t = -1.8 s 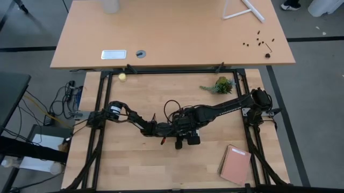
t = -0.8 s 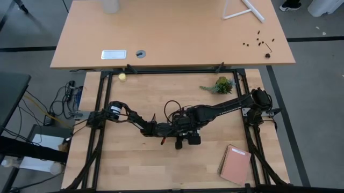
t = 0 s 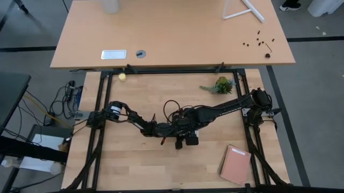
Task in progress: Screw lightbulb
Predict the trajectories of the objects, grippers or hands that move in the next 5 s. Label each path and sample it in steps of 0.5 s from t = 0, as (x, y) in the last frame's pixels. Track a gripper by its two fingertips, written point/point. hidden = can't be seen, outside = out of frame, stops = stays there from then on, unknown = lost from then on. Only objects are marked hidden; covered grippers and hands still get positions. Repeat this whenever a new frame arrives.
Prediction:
robot's right gripper: (187, 136)/(186, 125) (189, 135)/(190, 125) (189, 135)/(189, 125) (190, 136)/(190, 125) (193, 135)/(191, 125) (195, 136)/(193, 125) (195, 135)/(193, 124) (195, 133)/(192, 122) (195, 133)/(192, 123) (189, 133)/(193, 125) (185, 136)/(191, 125)

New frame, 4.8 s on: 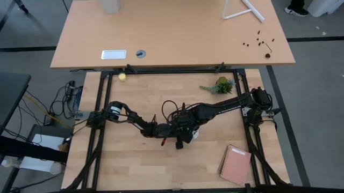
robot's right gripper: (186, 134)/(191, 125) (185, 135)/(190, 122) (185, 134)/(187, 120) (183, 132)/(184, 117) (198, 131)/(190, 118) (202, 126)/(190, 118) (200, 128)/(188, 121) (198, 132)/(187, 126) (196, 132)/(189, 126) (193, 134)/(189, 125) (191, 134)/(191, 125)

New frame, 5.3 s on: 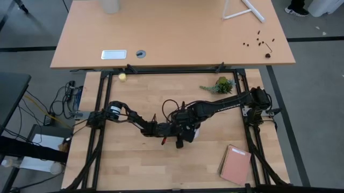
robot's right gripper: (189, 133)/(192, 125) (187, 133)/(192, 124) (182, 132)/(186, 120) (194, 132)/(194, 119) (200, 130)/(200, 117) (201, 128)/(202, 116) (197, 131)/(199, 119) (196, 129)/(198, 118) (198, 132)/(200, 120) stops

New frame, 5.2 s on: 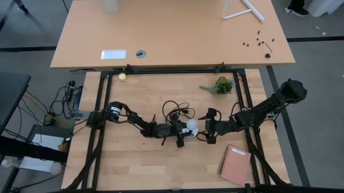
robot's right gripper: (198, 131)/(198, 119) (203, 128)/(203, 117) (207, 126)/(208, 115) (210, 125)/(210, 113) (207, 125)/(203, 113) (199, 125)/(192, 115) (194, 128)/(186, 119) (193, 127)/(188, 120) (192, 128)/(189, 118) (188, 128)/(189, 118) (189, 130)/(189, 118)

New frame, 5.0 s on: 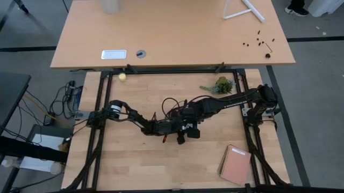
robot's right gripper: (189, 130)/(189, 118) (192, 129)/(190, 115) (197, 124)/(187, 115) (196, 127)/(186, 118) (195, 127)/(186, 118) (193, 127)/(186, 120) (191, 128)/(188, 119) (185, 127)/(189, 118) (186, 127)/(188, 117) (192, 129)/(184, 118) (195, 127)/(185, 120)

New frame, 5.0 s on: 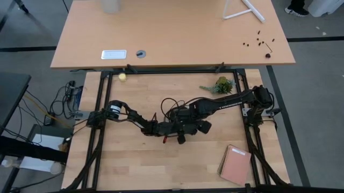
robot's right gripper: (195, 127)/(185, 120) (191, 128)/(186, 120) (186, 128)/(186, 119) (184, 126)/(189, 118) (182, 124)/(185, 113) (188, 129)/(180, 117) (196, 126)/(184, 117) (195, 122)/(184, 118) (194, 124)/(187, 119) (192, 127)/(189, 119) (189, 127)/(192, 119)

